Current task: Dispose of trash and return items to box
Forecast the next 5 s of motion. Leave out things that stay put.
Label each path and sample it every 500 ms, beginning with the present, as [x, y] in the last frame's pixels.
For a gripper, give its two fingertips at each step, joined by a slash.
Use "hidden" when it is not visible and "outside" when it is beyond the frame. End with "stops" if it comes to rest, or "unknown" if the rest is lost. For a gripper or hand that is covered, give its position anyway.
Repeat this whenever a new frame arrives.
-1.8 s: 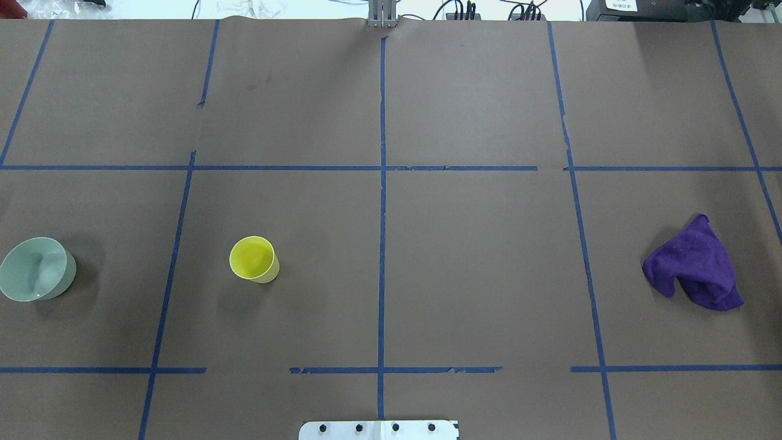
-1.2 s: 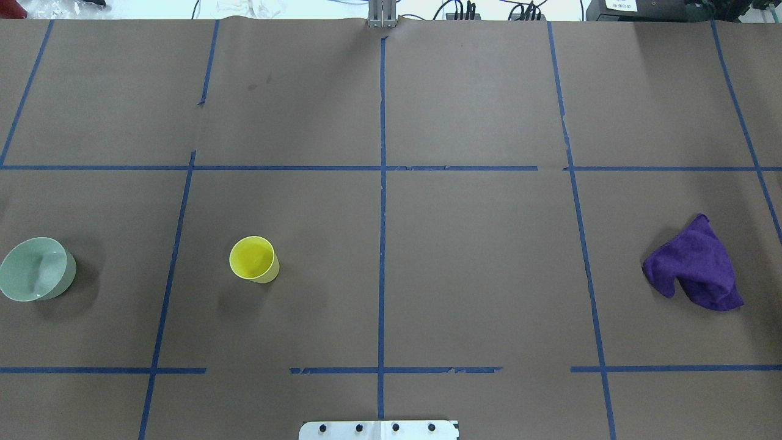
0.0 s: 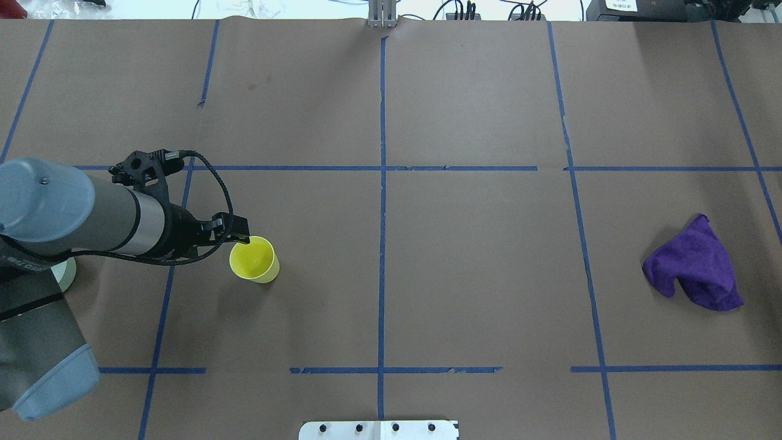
yellow cup: [255, 259] [255, 259] [253, 256] [226, 221] [199, 186] [110, 126] [25, 101] [1, 95] hidden hidden hidden
purple cloth: [696, 266] [696, 266] [696, 266] [696, 266] [696, 266] [696, 266] [696, 266] [696, 267] [698, 266] [716, 254] [742, 224]
left gripper: [247, 222]/[248, 240] [257, 241]/[256, 254] [253, 257]/[252, 264] [219, 222]/[218, 229] [185, 187]/[184, 195] [93, 124]/[92, 132] [13, 97]/[11, 105] outside outside outside outside
right gripper: outside outside outside outside outside [741, 198]/[753, 185] [701, 240]/[707, 227] [682, 269]/[686, 258] [700, 273]/[703, 266] [736, 249]/[738, 241] [755, 236]/[756, 229]

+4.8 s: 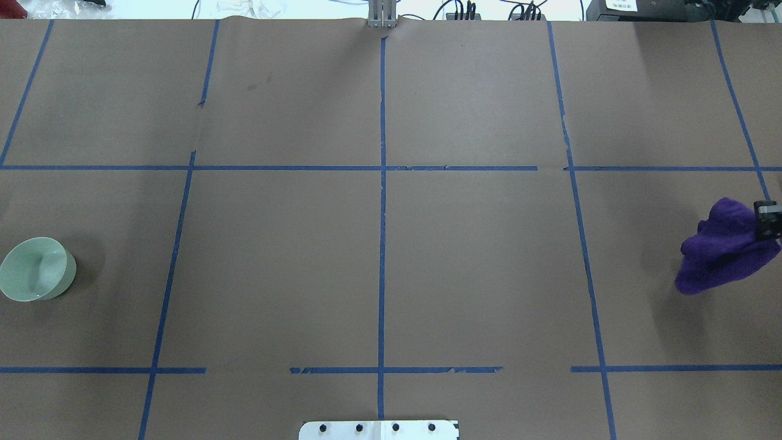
purple cloth: [726, 247] [760, 199] hidden hidden hidden hidden hidden hidden hidden hidden hidden
left gripper: outside outside outside outside outside outside outside outside [21, 215]/[5, 212] [26, 249]/[10, 246] [33, 262]/[20, 261]

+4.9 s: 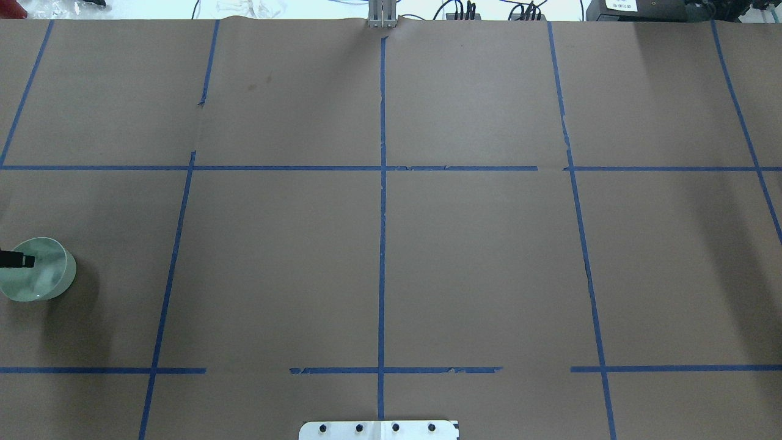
left gripper: [34, 262]/[21, 260] [26, 264]/[15, 263] [19, 275]/[7, 274] outside outside outside outside outside outside outside outside

